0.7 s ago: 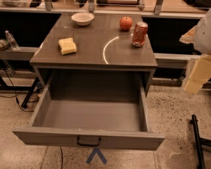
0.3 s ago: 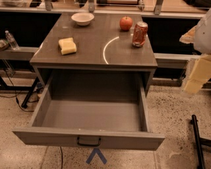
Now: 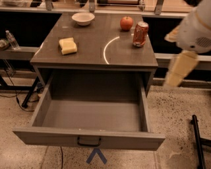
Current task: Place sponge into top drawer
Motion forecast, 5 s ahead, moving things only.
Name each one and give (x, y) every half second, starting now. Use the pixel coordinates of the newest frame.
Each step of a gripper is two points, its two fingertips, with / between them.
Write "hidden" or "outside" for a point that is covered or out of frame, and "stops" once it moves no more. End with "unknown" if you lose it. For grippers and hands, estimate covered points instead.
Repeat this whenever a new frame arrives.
yellow sponge: (68, 46) (68, 46) (68, 46) (68, 46) (68, 46) (68, 46) (68, 46) (69, 46) (75, 44) (84, 43) (93, 56)
robot gripper: (167, 88)/(165, 38) (128, 71)/(132, 31) (109, 64)/(117, 28) (96, 61)/(106, 28) (76, 59)/(88, 30) (67, 57)/(79, 32) (57, 55)/(71, 33) (61, 51)/(66, 41) (68, 48)/(72, 40) (77, 47)/(81, 39) (87, 59)/(90, 51)

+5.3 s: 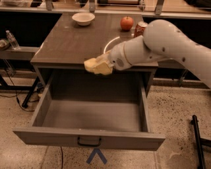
yellow sponge: (98, 66) (102, 82) (100, 90) (102, 101) (104, 107) (103, 107) (102, 109) (103, 111) stops
robot gripper: (93, 70)/(96, 61) (98, 86)/(100, 75) (97, 94)/(97, 83) (100, 105)/(99, 94) (102, 113)/(100, 101) (101, 113)/(99, 101) (101, 116)/(99, 101) (105, 121)/(103, 92) (109, 120)/(111, 84) (127, 104)/(132, 67) (145, 80)/(152, 36)

